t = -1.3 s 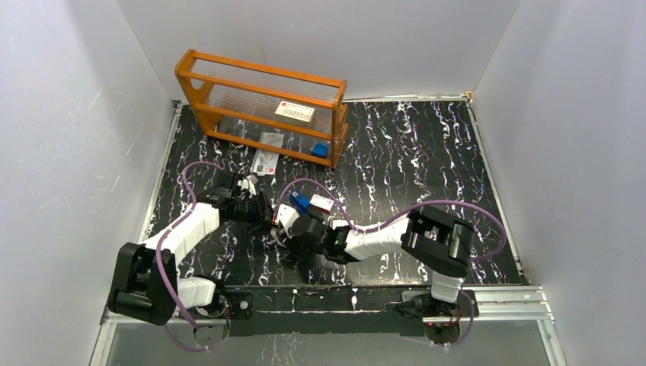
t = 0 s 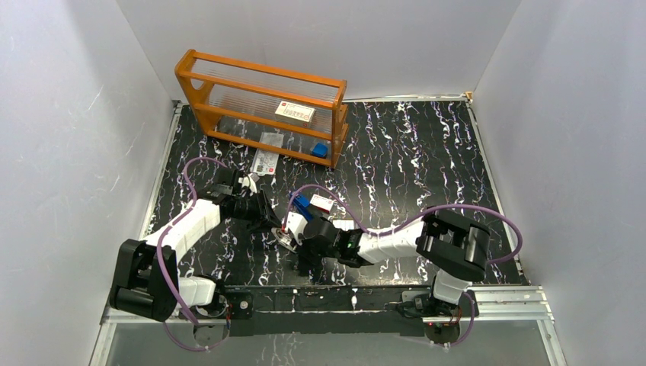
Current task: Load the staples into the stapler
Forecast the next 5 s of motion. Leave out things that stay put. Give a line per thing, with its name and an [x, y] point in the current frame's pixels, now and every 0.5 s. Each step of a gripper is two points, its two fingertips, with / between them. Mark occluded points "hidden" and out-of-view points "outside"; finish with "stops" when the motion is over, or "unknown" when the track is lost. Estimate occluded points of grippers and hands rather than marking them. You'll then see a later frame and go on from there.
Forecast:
robot's left gripper: [278, 229]/[283, 226] [280, 230]/[285, 227] [282, 233]/[287, 230] [276, 232]/[284, 226] [278, 236]/[281, 233] [279, 236]/[281, 235] [279, 235]/[281, 234] [280, 234]/[282, 233] [268, 207]/[274, 205] [255, 205]/[270, 200] [253, 207]/[271, 201]
robot's right gripper: [298, 253]/[301, 249] [297, 252]/[299, 248] [295, 252]/[297, 247] [292, 258]/[302, 245] [290, 242]/[300, 236] [290, 245]/[298, 241] [292, 246]/[297, 244] [292, 246]/[297, 245] [296, 220]/[311, 213] [313, 213]/[330, 205] [313, 216]/[323, 211]

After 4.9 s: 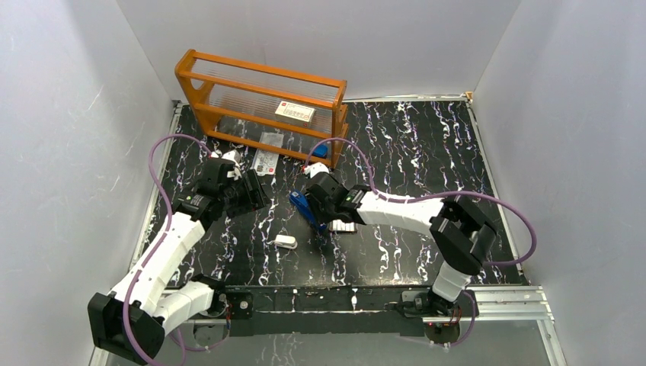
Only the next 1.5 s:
robot's left gripper: [254, 207]/[271, 202] [253, 207]/[271, 202] [252, 209]/[272, 203] [229, 189]/[255, 185]
robot's right gripper: [314, 217]/[325, 212] [313, 219]/[321, 214] [308, 217]/[318, 211] [314, 190]/[337, 175]

